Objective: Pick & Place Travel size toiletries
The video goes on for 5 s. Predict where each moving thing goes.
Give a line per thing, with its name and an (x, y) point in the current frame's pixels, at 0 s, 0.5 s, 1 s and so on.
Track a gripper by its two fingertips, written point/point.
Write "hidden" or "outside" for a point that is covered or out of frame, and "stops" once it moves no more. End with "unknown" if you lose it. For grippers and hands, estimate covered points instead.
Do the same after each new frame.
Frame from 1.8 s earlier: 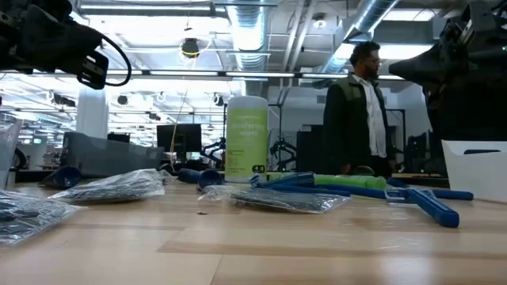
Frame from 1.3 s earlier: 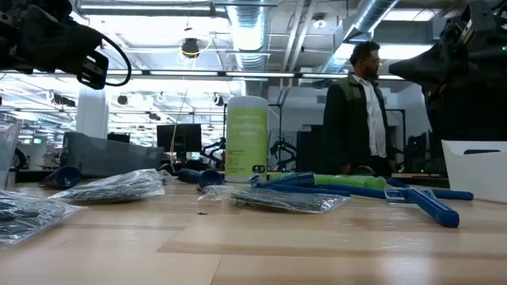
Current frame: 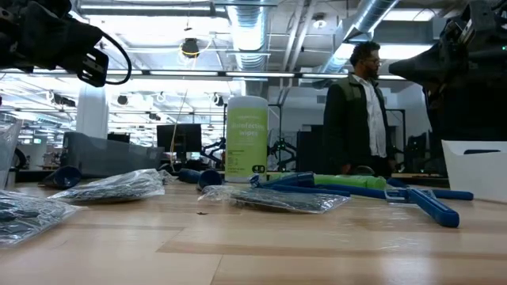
blue razor: (358, 181) (358, 181) (358, 181) (358, 181) (358, 181) (358, 181) (358, 181) (358, 181) (359, 180) (404, 134) (453, 96)
robot's left gripper: (101, 34)/(100, 34) (101, 32)/(101, 32) (105, 32)/(105, 32) (105, 27)/(105, 26) (105, 25)/(105, 25) stops
robot's right gripper: (388, 71)/(388, 71) (388, 72)/(388, 72) (385, 47)/(385, 47) (371, 38)/(371, 38) (350, 97)/(354, 97) (352, 149)/(358, 146) (358, 180)/(361, 175) (364, 191)/(366, 189) (368, 187)/(368, 187) (386, 136)/(386, 136) (456, 99)/(458, 99)

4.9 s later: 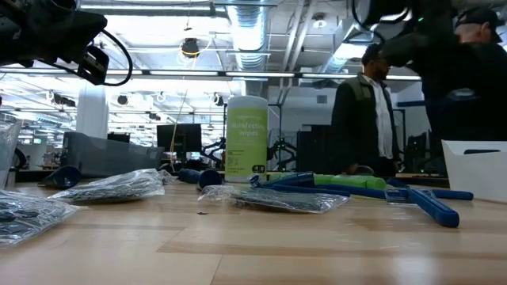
blue razor: (437, 101) (478, 104) hidden hidden hidden hidden hidden hidden hidden hidden hidden
blue razor: (430, 191) (430, 191) (430, 191) (430, 191) (430, 191) (430, 191) (428, 190) (424, 190) (414, 188) stops
robot's right gripper: (436, 104)/(438, 104) (496, 102)/(499, 101) outside outside (389, 124)/(405, 128) (376, 131)/(379, 132) (389, 177)/(383, 171) (389, 194)/(383, 188) (393, 178)/(396, 174) (406, 176)/(392, 175) (431, 192)/(405, 187)

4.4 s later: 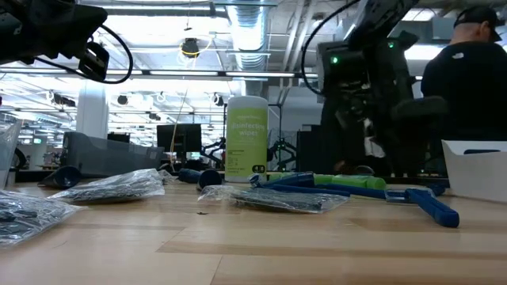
blue razor: (414, 188) (415, 188) (416, 188) (423, 187) (408, 169) (415, 125) (474, 77) hidden hidden hidden hidden
white plastic bin: (478, 170) (478, 170) (478, 170) (486, 169) stops
robot's right gripper: (411, 179)/(398, 177) (432, 188)/(407, 184) (433, 207)/(413, 203) (416, 204)/(414, 204) (363, 179)/(362, 178) (370, 114)/(370, 114) (460, 82)/(463, 82) outside outside (392, 106)/(403, 113) (332, 156)/(340, 160)

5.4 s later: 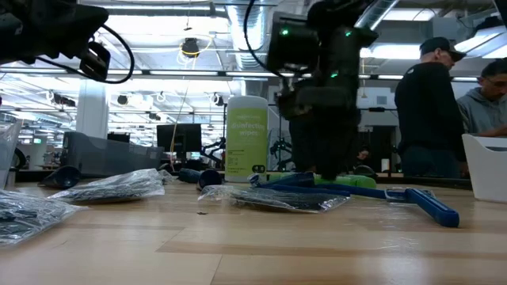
blue razor: (372, 192) (372, 192) (368, 164) (455, 88) hidden hidden hidden hidden hidden hidden hidden
robot's right gripper: (324, 182)/(330, 182) (328, 198)/(332, 197) (324, 163)/(325, 163) (400, 84)/(402, 85) outside outside outside (416, 71)/(438, 85) (349, 99)/(381, 111) (335, 118)/(368, 129) (354, 127)/(391, 131)

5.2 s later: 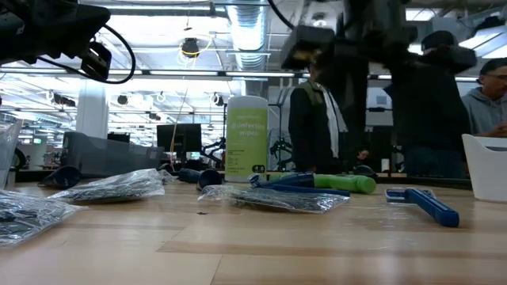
blue razor: (425, 205) (425, 205) (425, 205) (415, 201) (406, 196) (374, 131) (359, 59) (409, 26) hidden hidden hidden
robot's right gripper: (360, 145)/(400, 147) (397, 200)/(446, 201) (405, 221)/(445, 224) (422, 223)/(426, 223) (396, 202)/(401, 203) (366, 141)/(371, 142) (366, 65)/(368, 66) (412, 31)/(415, 32) outside outside outside

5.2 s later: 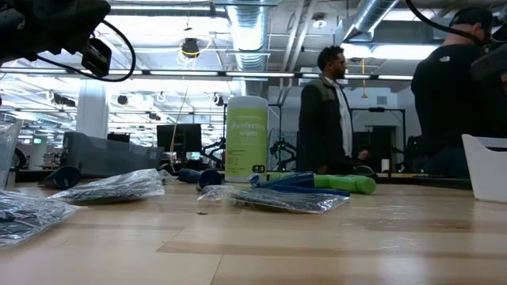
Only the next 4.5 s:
blue razor: (299, 188) (299, 188) (299, 188) (299, 188) (299, 188) (297, 188) (296, 188) (284, 150) (350, 89) (420, 62)
robot's left gripper: (109, 8)/(108, 8) (109, 8)/(108, 8) (109, 8)/(109, 8) (111, 16)/(111, 16) (112, 19)/(112, 19) (112, 18)/(112, 18) (113, 20)/(112, 20) (113, 18)/(113, 18) (111, 12)/(111, 12) outside
robot's right gripper: outside outside (314, 71)/(337, 91) (338, 138)/(338, 146) (340, 187)/(339, 187) (330, 200)/(329, 197) (334, 204)/(334, 204) (311, 157)/(311, 157) (354, 64)/(354, 65) (488, 59)/(489, 59)

